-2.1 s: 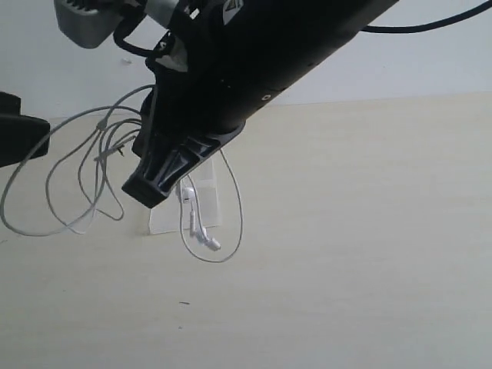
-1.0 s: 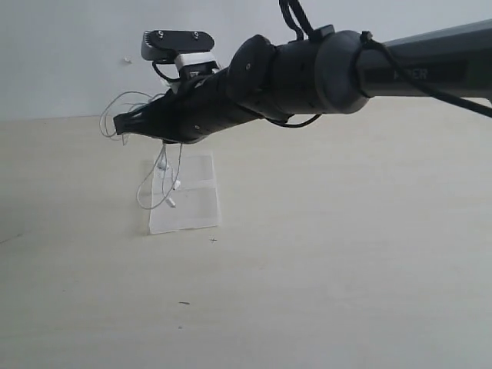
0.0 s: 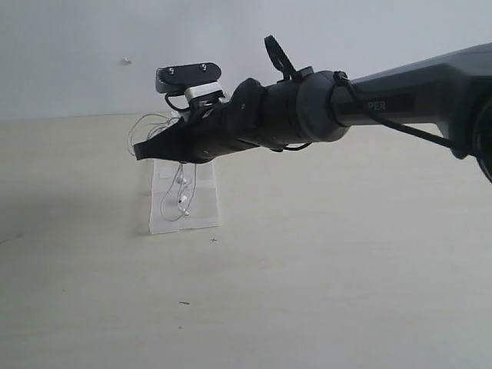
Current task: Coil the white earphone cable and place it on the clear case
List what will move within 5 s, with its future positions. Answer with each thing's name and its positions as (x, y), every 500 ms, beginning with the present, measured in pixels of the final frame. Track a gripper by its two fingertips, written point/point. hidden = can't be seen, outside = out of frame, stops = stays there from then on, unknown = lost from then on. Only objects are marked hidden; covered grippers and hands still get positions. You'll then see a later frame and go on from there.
white earphone cable: (168, 161) (179, 165) (180, 170) (181, 181) (184, 190) (186, 194) (186, 198) (186, 200) (187, 196) stops
robot's right gripper: (172, 148)/(172, 148) (188, 157)/(188, 157) (189, 147)/(189, 147) (190, 169)/(190, 169) (196, 178)/(196, 177) (196, 188)/(202, 177) (194, 198)/(207, 175) (196, 213)/(213, 175) (203, 214)/(219, 166) (209, 204)/(227, 155) (220, 212)/(242, 165)

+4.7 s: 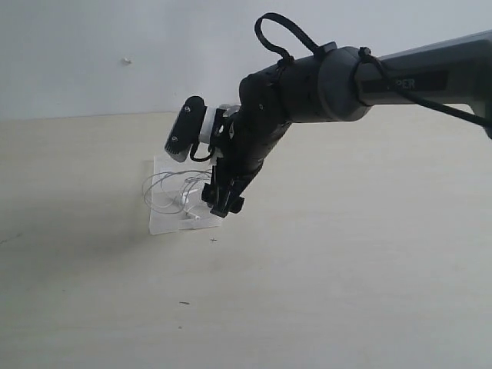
robot's right gripper: (213, 207)/(232, 158) (222, 209)/(245, 162) (215, 169)/(246, 121) (223, 106)/(244, 85) (243, 64)/(243, 64) (319, 48)/(320, 48) (454, 147)/(455, 147) (477, 295)/(477, 295) stops

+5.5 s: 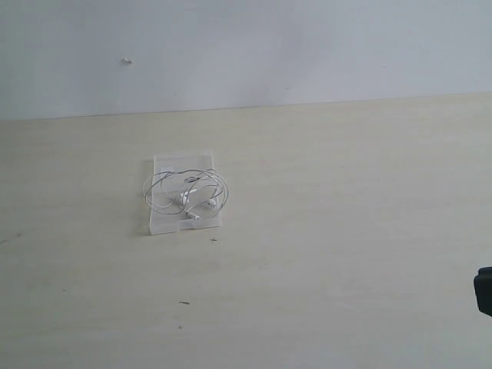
robot's right gripper: (476, 295)/(476, 295) (476, 295)/(476, 295) (476, 295)/(476, 295) (484, 283)/(485, 283) outside outside outside outside stops

